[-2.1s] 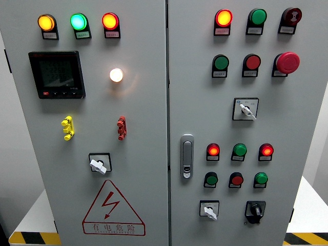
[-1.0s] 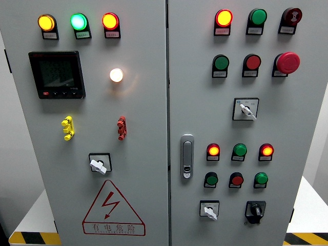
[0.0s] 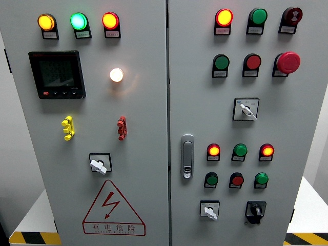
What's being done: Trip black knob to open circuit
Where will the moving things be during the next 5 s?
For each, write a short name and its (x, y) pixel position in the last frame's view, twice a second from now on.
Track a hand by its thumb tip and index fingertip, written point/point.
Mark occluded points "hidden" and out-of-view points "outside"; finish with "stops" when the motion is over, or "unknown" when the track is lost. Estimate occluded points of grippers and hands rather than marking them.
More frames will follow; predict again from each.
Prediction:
five-fingered robot hand: outside outside outside outside outside outside (268, 241)/(271, 229) (264, 235)/(267, 222) (260, 235)/(262, 222) (258, 234)/(261, 221) (256, 233)/(260, 220)

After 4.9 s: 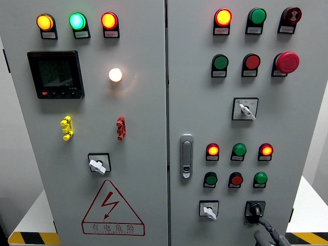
five-fingered robot hand: (257, 233)/(260, 220) (255, 234)/(259, 220) (254, 234)/(257, 220) (253, 232)/(256, 219) (251, 232)/(255, 219) (250, 232)/(254, 220) (249, 232)/(252, 220) (249, 233)/(252, 220) (252, 233)/(254, 221) (257, 234)/(258, 222) (260, 236)/(261, 223)

